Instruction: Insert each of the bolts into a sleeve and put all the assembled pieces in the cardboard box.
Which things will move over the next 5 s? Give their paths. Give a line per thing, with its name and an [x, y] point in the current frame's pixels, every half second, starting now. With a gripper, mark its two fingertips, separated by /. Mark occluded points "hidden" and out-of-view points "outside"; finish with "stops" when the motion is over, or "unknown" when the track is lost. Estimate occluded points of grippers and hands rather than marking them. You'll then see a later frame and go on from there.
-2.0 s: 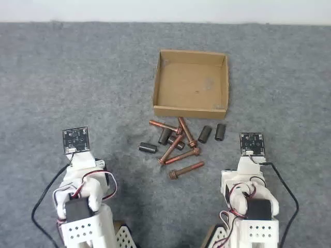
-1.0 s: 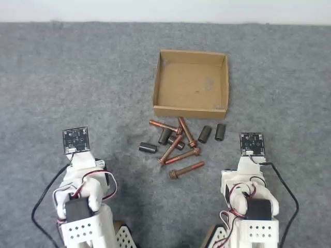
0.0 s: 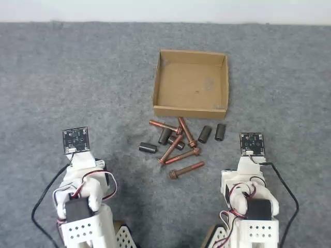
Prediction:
dark metal sleeve: [220, 132] [220, 132] [220, 132] [220, 132] [220, 132] [220, 132] [220, 132] [220, 132] [225, 136] [233, 142] [241, 148]
left gripper: [90, 163]/[95, 162] [90, 163]/[95, 162] [90, 163]/[95, 162] [84, 147]/[89, 146] [95, 143]/[100, 142] [107, 138]/[111, 138] [107, 138]/[111, 138] [107, 138]/[111, 138] [106, 138]/[111, 138] stops
right gripper: [237, 171]/[243, 171] [237, 171]/[243, 171] [237, 171]/[243, 171] [236, 168]/[242, 168] [239, 152]/[245, 153] [242, 136]/[248, 137] [230, 135]/[237, 135] [220, 133]/[233, 133] [221, 136]/[235, 136] [229, 141]/[241, 142] [237, 146]/[247, 148]

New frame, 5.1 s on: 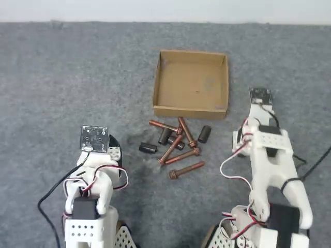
copper bolt: [186, 170] [186, 170] [186, 170] [186, 170] [186, 170] hidden hidden hidden [132, 134] [132, 133] hidden
dark metal sleeve: [243, 149] [247, 153] [247, 153] [247, 153] [247, 154] stops
left gripper: [105, 135]/[110, 135] [107, 122]/[112, 122] [140, 140]/[149, 145] [165, 163]/[175, 174] [169, 165]/[176, 175] [157, 160]/[163, 168] [145, 155]/[149, 161] [134, 145]/[139, 150] [124, 134]/[128, 140] [123, 133]/[127, 139] [123, 137]/[126, 144]
right gripper: [238, 147]/[248, 149] [242, 151]/[252, 152] [243, 151]/[252, 153] [243, 151]/[252, 153] [242, 152]/[252, 153] stops

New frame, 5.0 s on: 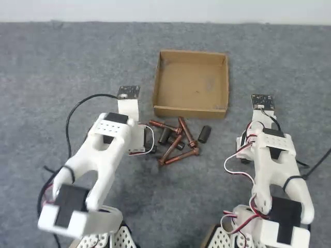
left gripper: [123, 137]/[126, 144] [122, 125]/[123, 132] [121, 113]/[121, 119] [122, 109]/[121, 115] [122, 108]/[120, 115] [122, 108]/[120, 114] [123, 107]/[120, 114] [124, 107]/[121, 113] [123, 109]/[123, 113] [122, 113]/[125, 113] [121, 116]/[127, 114]

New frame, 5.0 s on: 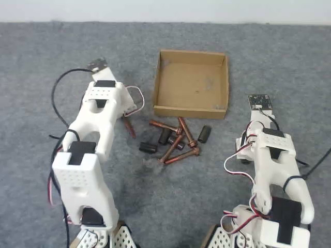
copper bolt: [127, 122] [124, 126] [122, 129] [122, 129] [122, 129] [122, 129] [122, 128] [126, 122] [141, 102] [150, 96] [148, 97]
dark metal sleeve: [246, 156] hidden hidden hidden hidden [203, 93] [189, 116] [179, 122] [179, 122] [175, 126] [167, 132]
left gripper: [121, 116]/[127, 114] [121, 118]/[127, 118] [121, 120]/[127, 122] [121, 120]/[127, 122] [121, 120]/[127, 121] [121, 120]/[127, 121] [121, 120]/[127, 121] [123, 114]/[130, 115] [136, 94]/[143, 93] [144, 88]/[151, 86] [141, 87]/[148, 85]
right gripper: [242, 154]/[251, 156] [244, 144]/[254, 145] [246, 134]/[256, 135] [235, 104]/[245, 104] [217, 68]/[227, 66] [198, 91]/[208, 88] [184, 115]/[195, 111] [174, 121]/[185, 117] [174, 122]/[185, 118] [170, 125]/[180, 121] [162, 132]/[171, 128]

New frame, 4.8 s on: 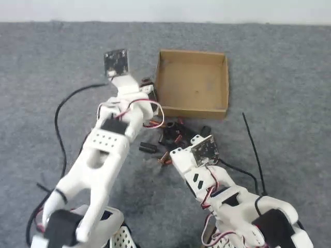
copper bolt: [150, 96] [145, 98] [146, 104] [147, 108] [149, 110] [150, 113] [151, 114] [151, 114] [154, 118] [156, 121] [150, 118]
dark metal sleeve: [170, 130] [162, 136] [161, 136] [160, 136] [158, 136] [157, 137] [156, 137] [160, 137] stops
left gripper: [143, 86]/[151, 84] [137, 88]/[145, 86] [137, 93]/[146, 91] [138, 97]/[148, 96] [140, 100]/[150, 99] [142, 103]/[152, 102] [143, 104]/[153, 103] [143, 104]/[153, 103] [147, 108]/[156, 108] [148, 112]/[158, 112] [140, 109]/[150, 109]
right gripper: [165, 130]/[175, 125] [157, 136]/[167, 131] [156, 136]/[165, 131] [155, 137]/[164, 131] [153, 137]/[163, 132] [152, 138]/[161, 133] [151, 139]/[160, 134] [155, 138]/[165, 132] stops

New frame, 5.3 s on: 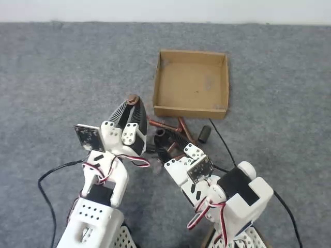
copper bolt: [140, 111] [141, 114] [146, 116] [151, 118] [153, 118] [154, 118] stops
left gripper: [128, 102]/[139, 101] [130, 105]/[139, 103] [135, 107]/[144, 105] [139, 110]/[149, 108] [142, 110]/[152, 109] [143, 109]/[154, 108] [143, 109]/[154, 108] [144, 109]/[154, 108] stops

